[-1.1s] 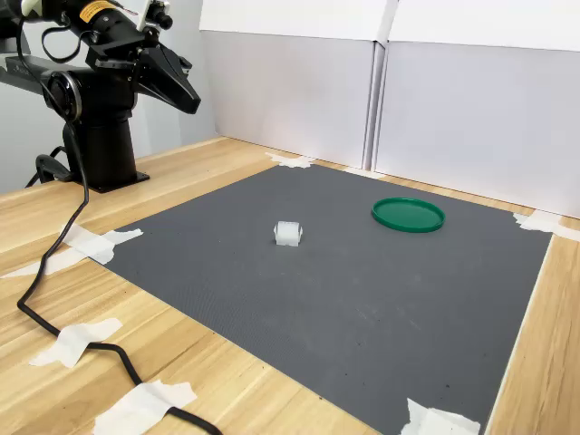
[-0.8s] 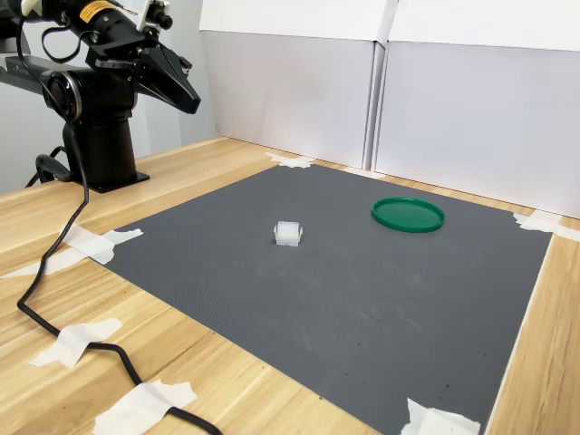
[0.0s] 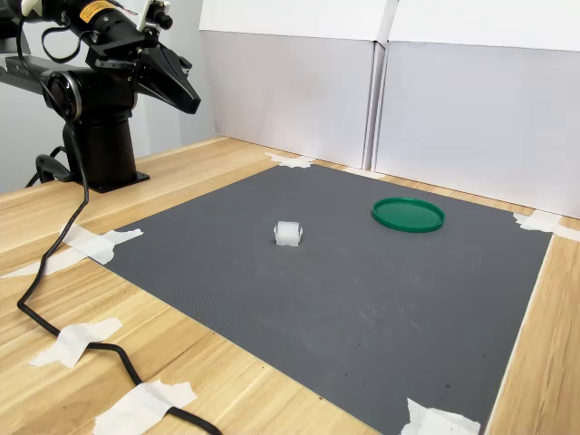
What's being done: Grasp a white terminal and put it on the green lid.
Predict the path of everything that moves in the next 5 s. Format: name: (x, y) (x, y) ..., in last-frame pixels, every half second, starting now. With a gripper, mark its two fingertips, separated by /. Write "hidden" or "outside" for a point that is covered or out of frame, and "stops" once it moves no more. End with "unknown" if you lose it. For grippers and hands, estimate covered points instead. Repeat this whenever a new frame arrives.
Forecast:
black robot gripper: (194, 108)/(198, 106) (184, 145)/(188, 142) (204, 93)/(208, 90) (220, 81)/(228, 79) (236, 82)/(249, 79) (266, 99)/(272, 94) (276, 140)/(277, 131) (281, 175)/(282, 161) (287, 209)/(287, 192) (289, 238)/(289, 218) (290, 243)/(291, 226)

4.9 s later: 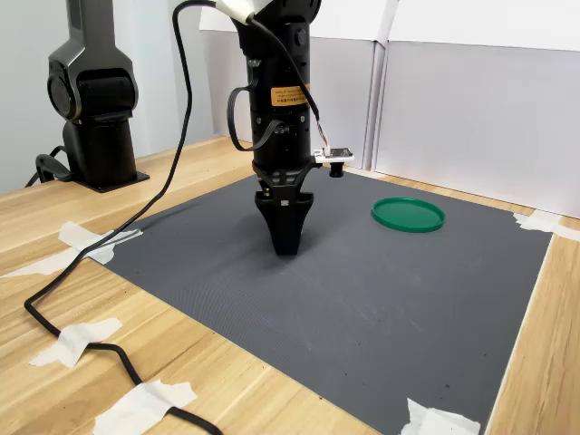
white plastic terminal: hidden hidden hidden (346, 109) (402, 145) (404, 184) (402, 200) stops
black robot gripper: (286, 253)/(288, 235) (304, 202)/(303, 189) (322, 151)/(318, 143) (350, 117)/(343, 114) (407, 154)/(398, 149) (409, 193)/(400, 188) (408, 200)/(397, 193) (425, 159)/(404, 152) (403, 61)/(390, 60) (336, 40)/(329, 39) (259, 40)/(257, 39)

